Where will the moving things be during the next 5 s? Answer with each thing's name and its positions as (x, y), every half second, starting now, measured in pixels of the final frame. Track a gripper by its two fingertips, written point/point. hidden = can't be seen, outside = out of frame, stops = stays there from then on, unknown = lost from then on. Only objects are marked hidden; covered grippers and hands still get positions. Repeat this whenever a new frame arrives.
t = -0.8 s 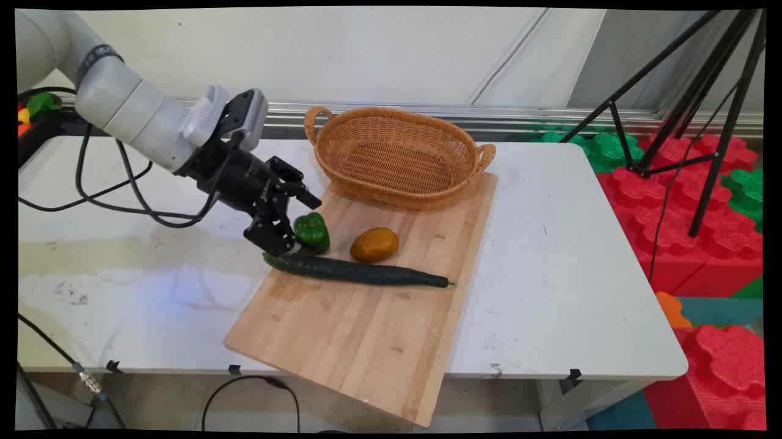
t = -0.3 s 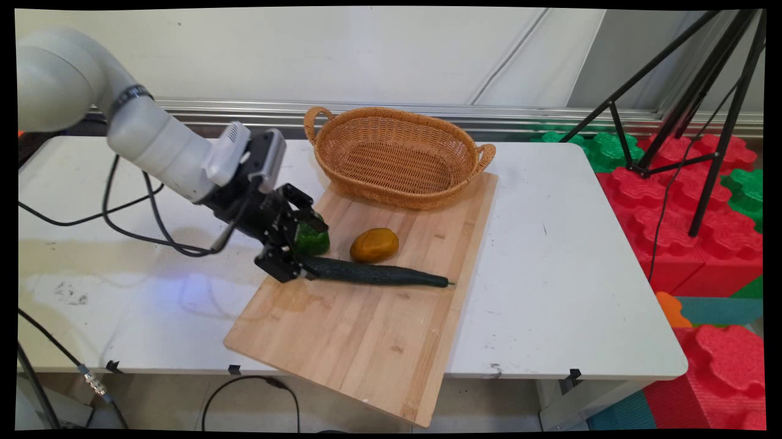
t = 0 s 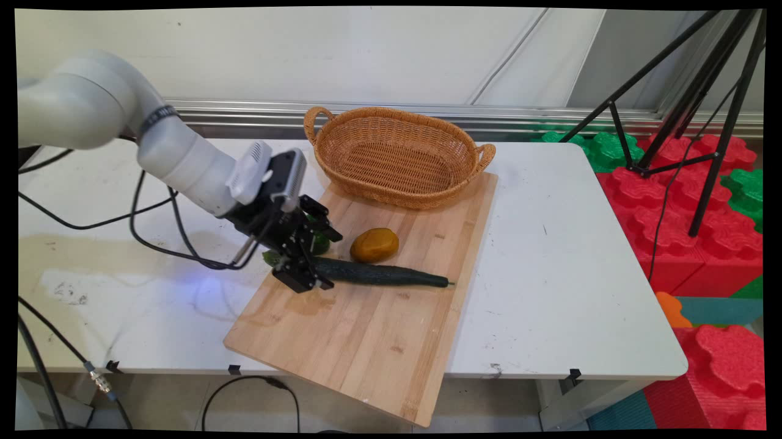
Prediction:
long dark green cucumber: (356, 272) (356, 272) (356, 272) (355, 275) (353, 268) (351, 259) (341, 234) (337, 185) (336, 150) (335, 116) (356, 114)
black two-finger gripper: (341, 238)/(331, 287) (346, 248)/(337, 296) (350, 255)/(344, 297) (355, 263)/(350, 287) (353, 257)/(349, 278) (350, 248)/(346, 269) (340, 224)/(336, 245) (335, 180)/(333, 197) (334, 144)/(331, 161) (332, 110)/(330, 127) (353, 107)/(350, 124)

